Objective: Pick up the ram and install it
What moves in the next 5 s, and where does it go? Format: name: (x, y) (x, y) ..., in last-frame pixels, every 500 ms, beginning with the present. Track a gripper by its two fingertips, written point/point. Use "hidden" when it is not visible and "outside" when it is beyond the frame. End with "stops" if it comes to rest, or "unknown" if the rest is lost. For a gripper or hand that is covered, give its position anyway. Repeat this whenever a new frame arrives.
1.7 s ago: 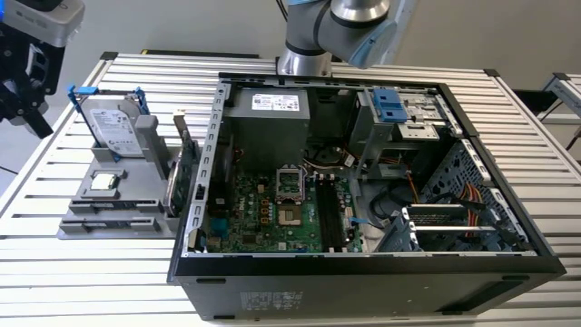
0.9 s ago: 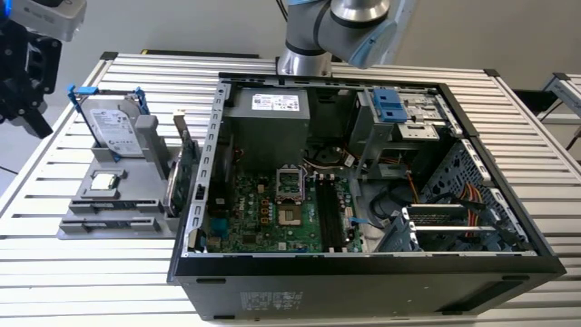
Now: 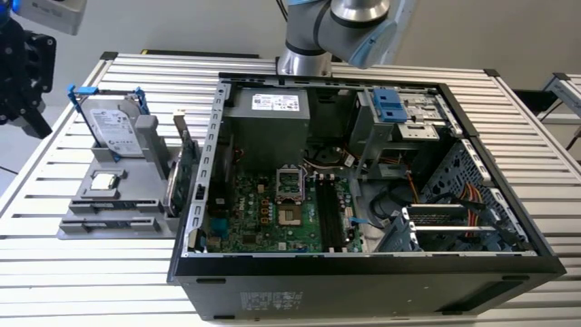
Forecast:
gripper: (41, 132)/(41, 132) (40, 132)/(40, 132) (40, 132)/(40, 132) (39, 133)/(39, 133) (38, 133)/(38, 133) (38, 134)/(38, 134) (37, 134)/(37, 134) (37, 134)/(37, 134) (41, 101)/(20, 155) stops

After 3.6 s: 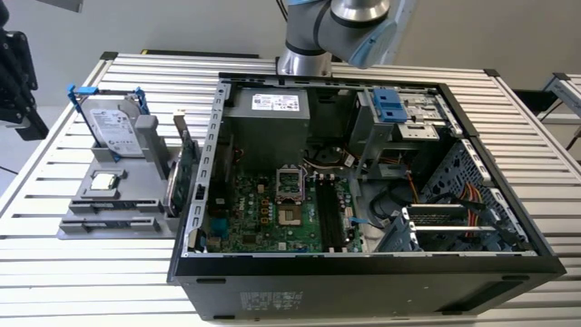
gripper: (37, 134)/(37, 134) (41, 101)/(20, 155) (41, 101)/(20, 155) (42, 101)/(20, 155) (45, 102)/(19, 156) (47, 104)/(21, 158) (49, 107)/(22, 161) (50, 109)/(22, 162) (50, 109)/(23, 163) (52, 111)/(24, 165) (54, 113)/(26, 167)

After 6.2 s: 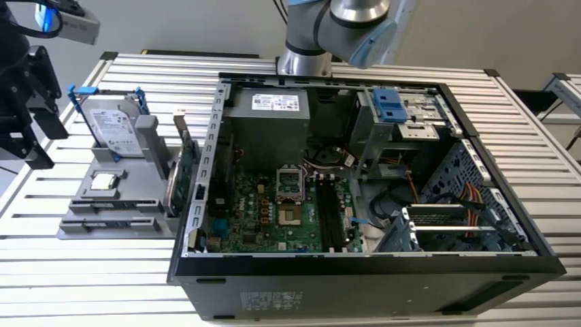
gripper: (60, 120)/(33, 173) (63, 122)/(36, 175) (66, 124)/(38, 177) (67, 126)/(40, 179) (67, 126)/(40, 179) (68, 127)/(40, 180) (70, 130)/(42, 183) (71, 132)/(43, 185) (72, 135)/(45, 187) (74, 137)/(46, 189) (75, 139)/(48, 191)

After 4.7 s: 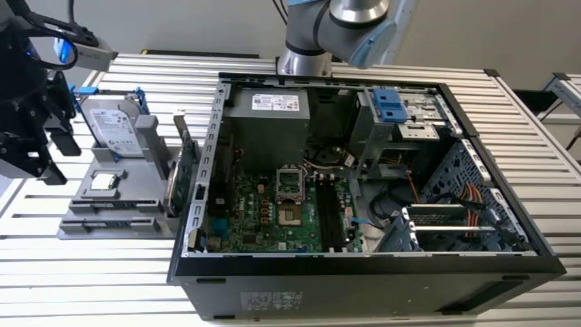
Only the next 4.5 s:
gripper: (74, 138)/(47, 190) (76, 140)/(49, 191) (77, 141)/(51, 193) (79, 143)/(53, 194) (80, 145)/(54, 196) (81, 146)/(56, 197) (83, 146)/(58, 196) (85, 146)/(60, 196) stops

